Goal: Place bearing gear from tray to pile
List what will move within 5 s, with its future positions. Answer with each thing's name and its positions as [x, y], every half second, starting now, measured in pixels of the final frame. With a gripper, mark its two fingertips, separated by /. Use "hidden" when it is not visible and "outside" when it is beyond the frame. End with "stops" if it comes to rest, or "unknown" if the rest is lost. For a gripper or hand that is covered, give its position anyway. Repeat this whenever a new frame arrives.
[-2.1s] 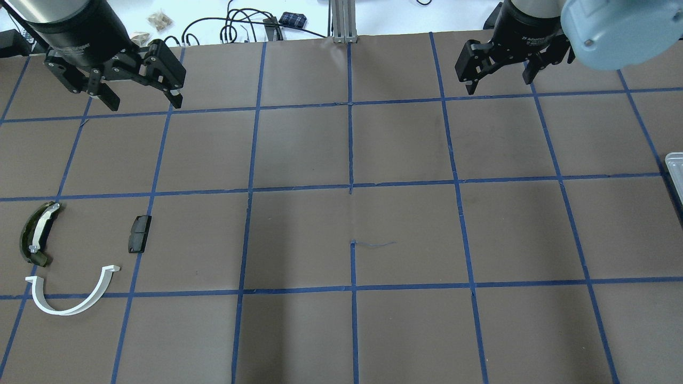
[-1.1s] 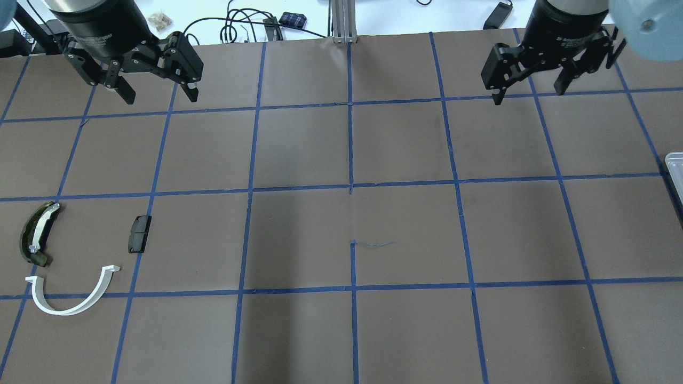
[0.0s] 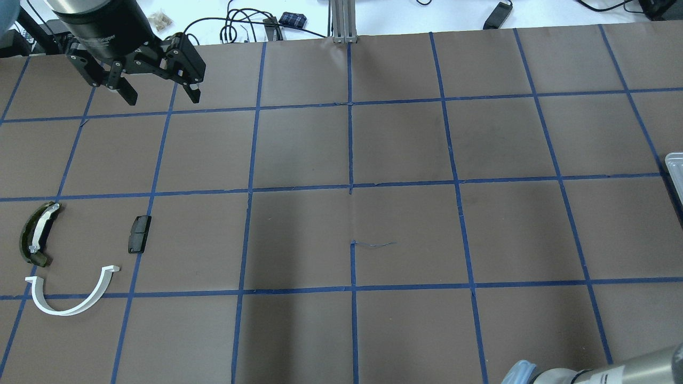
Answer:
small black bearing gear: hidden hidden hidden hidden hidden hidden hidden [535, 128] [405, 163] [359, 188] [355, 199]
robot's left gripper: [138, 101]/[196, 98] [138, 99]/[195, 97] [137, 99]/[195, 97] [136, 100]/[194, 98] [136, 100]/[194, 97] [134, 98]/[192, 95] [133, 99]/[191, 96] [132, 99]/[190, 97] [129, 100]/[187, 97] [120, 100]/[177, 97] [137, 118]/[192, 114]
robot's right gripper: outside outside outside outside outside outside [641, 137]/[651, 129] [503, 132]/[516, 128] [406, 164]/[420, 161] [353, 193]/[366, 191] [349, 199]/[372, 196]

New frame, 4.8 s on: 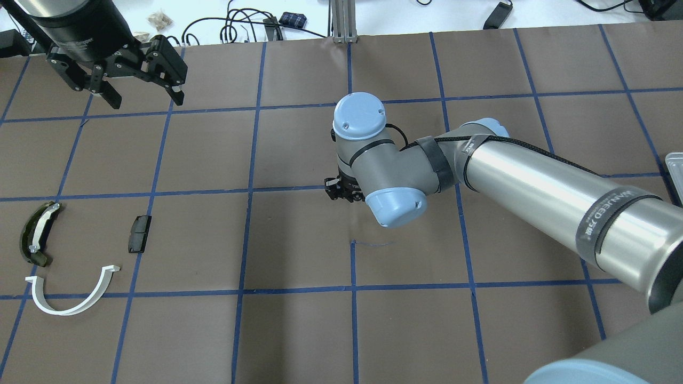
small black bearing gear: [353, 198] [357, 201] [357, 201] [357, 201] [357, 201] [357, 201] [358, 201] [318, 181] [255, 151] [180, 159] [96, 204]
robot's left gripper: [129, 111]/[185, 107] [165, 120]/[216, 115] [244, 131]/[289, 122] [317, 161]/[356, 152] [341, 195]/[377, 188] [345, 202]/[378, 196] [355, 200]/[368, 197] [343, 182]/[353, 180] [252, 150]/[262, 149] [148, 162]/[158, 162] [94, 203]/[103, 203]
robot's right gripper: [351, 201]/[366, 200] [370, 169]/[409, 163] [463, 126]/[507, 121] [549, 114]/[598, 106] [650, 130]/outside outside outside outside outside outside outside

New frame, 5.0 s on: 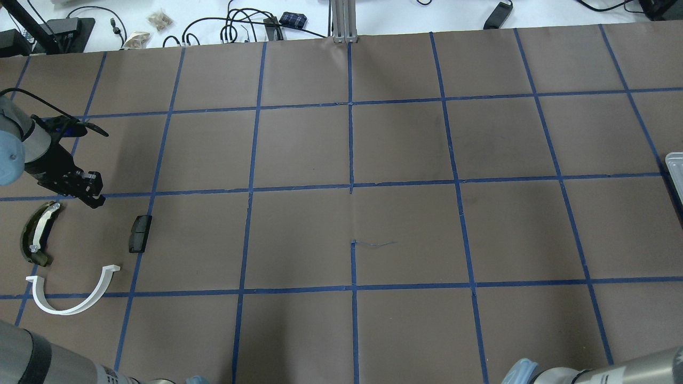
small black bearing gear: [96, 204] [104, 213] [109, 219] [109, 219] [109, 219] hidden hidden hidden hidden hidden hidden
small black bearing gear: hidden hidden [435, 164] [347, 196] [338, 198] [335, 198] [335, 198] [335, 198] [335, 198] [302, 187] [255, 171]
robot's left gripper: [94, 202]/[103, 202] [96, 212]/[106, 212] [84, 197]/[116, 195] [117, 145]/[149, 144] [192, 132]/[227, 126] [271, 157]/[308, 148] [309, 189]/[345, 186] [323, 197]/[349, 196] [334, 199]/[339, 199] [332, 188]/[337, 187] [293, 170]/[298, 170]
robot's right gripper: outside [510, 141]/[521, 138] [380, 179]/[391, 180] [339, 195]/[351, 196] [351, 171]/[391, 169] [413, 145]/[464, 144] [448, 126]/[506, 126] [452, 119]/[511, 118] [454, 119]/[513, 118] stops

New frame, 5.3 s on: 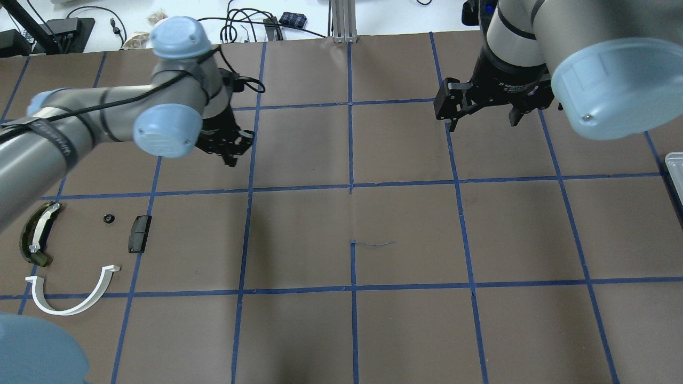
small black bearing gear: [231, 162] [147, 186] [69, 208] [76, 210] [84, 212] [91, 213] [96, 213] stops
robot's left gripper: [234, 162]/[239, 162] [111, 176]/[116, 176] [65, 209]/[69, 209] [76, 213]/[80, 213] [82, 212]/[86, 212] [91, 210]/[95, 210] [85, 202]/[106, 202] [105, 177]/[135, 179] [132, 144]/[172, 146] [161, 109]/[216, 109] [149, 119]/[206, 122]
robot's right gripper: [452, 126]/[510, 121] [450, 127]/[507, 122] [438, 130]/[494, 127] [437, 129]/[494, 125] [437, 126]/[494, 123] [438, 125]/[495, 122] [438, 128]/[495, 125] [440, 131]/[498, 127] stops

